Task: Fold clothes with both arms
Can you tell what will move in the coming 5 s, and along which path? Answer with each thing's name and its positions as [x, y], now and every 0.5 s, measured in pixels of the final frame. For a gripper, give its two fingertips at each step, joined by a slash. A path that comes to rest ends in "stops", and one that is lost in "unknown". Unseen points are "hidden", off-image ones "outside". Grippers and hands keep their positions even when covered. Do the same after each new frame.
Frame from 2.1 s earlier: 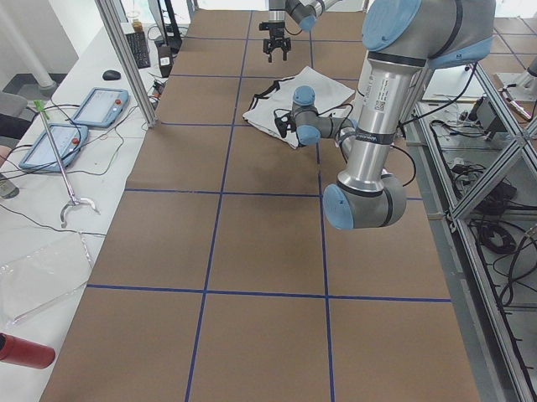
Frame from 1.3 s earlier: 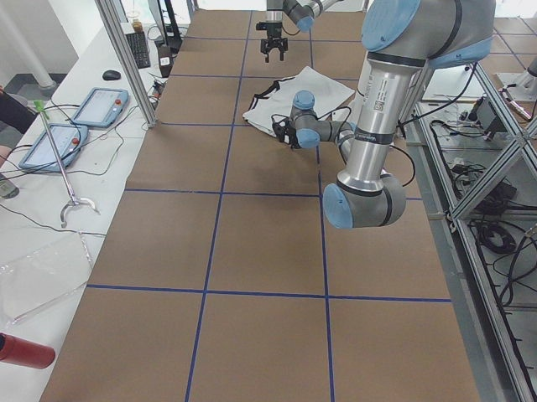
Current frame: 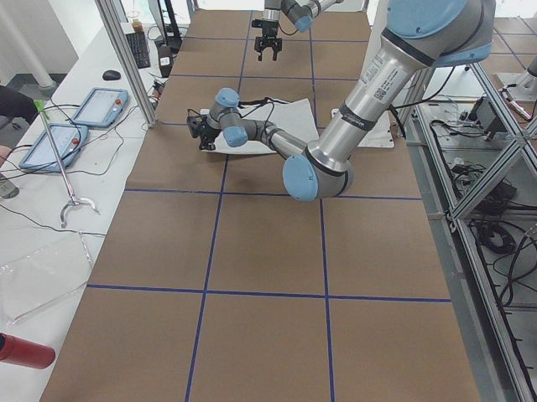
white shirt with black trim: [262, 127] [248, 132] stops
robot's left gripper: [204, 149]/[204, 148] [185, 142]/[183, 136] [204, 139]/[200, 125] [207, 141]/[204, 127] [208, 142]/[204, 128] [208, 142]/[204, 129] [209, 144]/[205, 130] [210, 144]/[206, 130] [210, 146]/[206, 133] stops
robot's right gripper: [261, 62]/[275, 62] [258, 67]/[271, 68] [272, 91]/[284, 88] [290, 108]/[301, 103] [294, 114]/[304, 108] stops

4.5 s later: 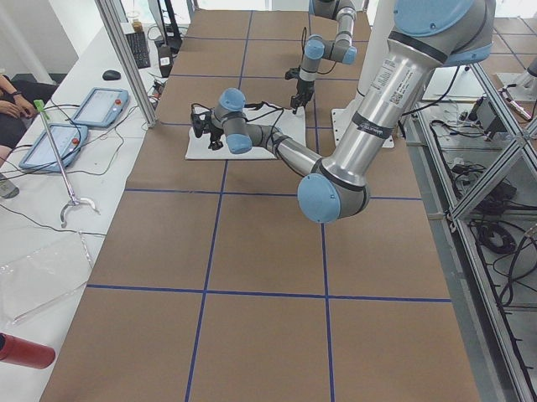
white shirt with black trim: [247, 132] [247, 132] [247, 132] [247, 132] [247, 132] [247, 132] [248, 131] [250, 130] [255, 129] [260, 128] [261, 127]
robot's left gripper: [210, 148]/[206, 134] [211, 149]/[207, 135] [211, 149]/[207, 135] [211, 149]/[207, 135] [211, 149]/[207, 135] [211, 149]/[207, 135] [212, 147]/[208, 134] [237, 141]/[232, 128] [280, 147]/[274, 135] [309, 152]/[301, 142] [318, 153]/[310, 144]
robot's right gripper: [295, 114]/[302, 110] [295, 115]/[302, 111] [295, 115]/[302, 111] [295, 115]/[302, 112] [296, 116]/[302, 112] [298, 115]/[299, 114] [297, 112]/[298, 112] [300, 108]/[301, 108] [310, 105]/[311, 105] stops

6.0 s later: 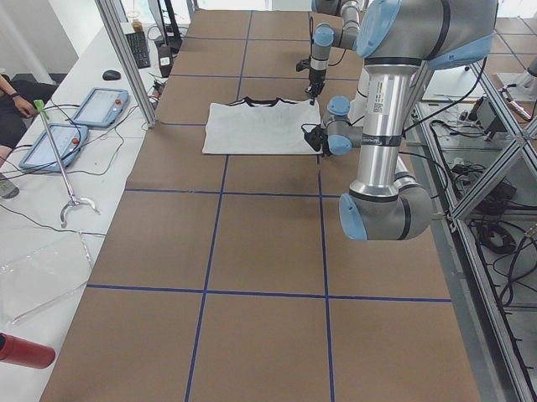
white shirt with black trim: [262, 127] [265, 127] [268, 126] [268, 125] [266, 124] [261, 124] [257, 124] [254, 124] stops
robot's left gripper: [323, 155]/[315, 147] [320, 151]/[319, 150] [322, 139]/[322, 139] [327, 120]/[326, 120] [306, 111]/[306, 111] [272, 117]/[272, 117] [251, 125]/[251, 125] [232, 137]/[232, 136] [205, 145]/[202, 133] [208, 150]/[209, 137] [208, 190]/[216, 178]
robot's right gripper: [312, 105]/[313, 105] [312, 105]/[313, 105] [314, 104]/[314, 104] [322, 93]/[323, 92] [299, 82]/[300, 82] [267, 84]/[268, 84] [251, 93]/[252, 93] [238, 98]/[239, 98] [212, 82]/[223, 78] [215, 63]/[224, 58] [230, 34]/[235, 28]

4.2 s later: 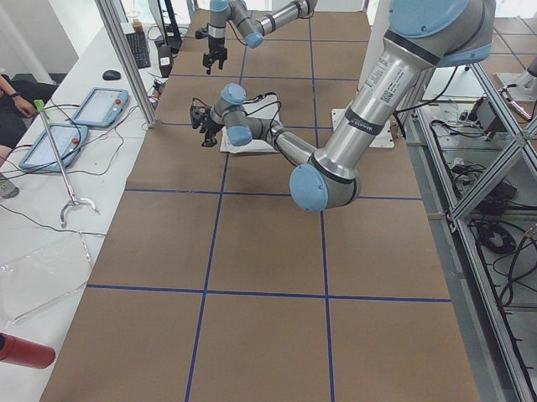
robot's left gripper: [204, 145]/[202, 133] [211, 164]/[215, 151] [206, 207]/[216, 195] [192, 238]/[205, 223] [193, 253]/[208, 233] [202, 266]/[217, 241] [203, 267]/[218, 242] [208, 271]/[221, 245] [208, 268]/[221, 241] [201, 272]/[214, 245] [201, 272]/[215, 246]
robot's right gripper: [210, 75]/[221, 70] [221, 50]/[228, 44] [240, 25]/[243, 19] [254, 15]/[256, 8] [259, 11]/[260, 4] [262, 14]/[262, 6] [267, 14]/[267, 7] [270, 14]/[272, 7] [269, 14]/[271, 7] [268, 14]/[270, 7] [263, 13]/[266, 7]

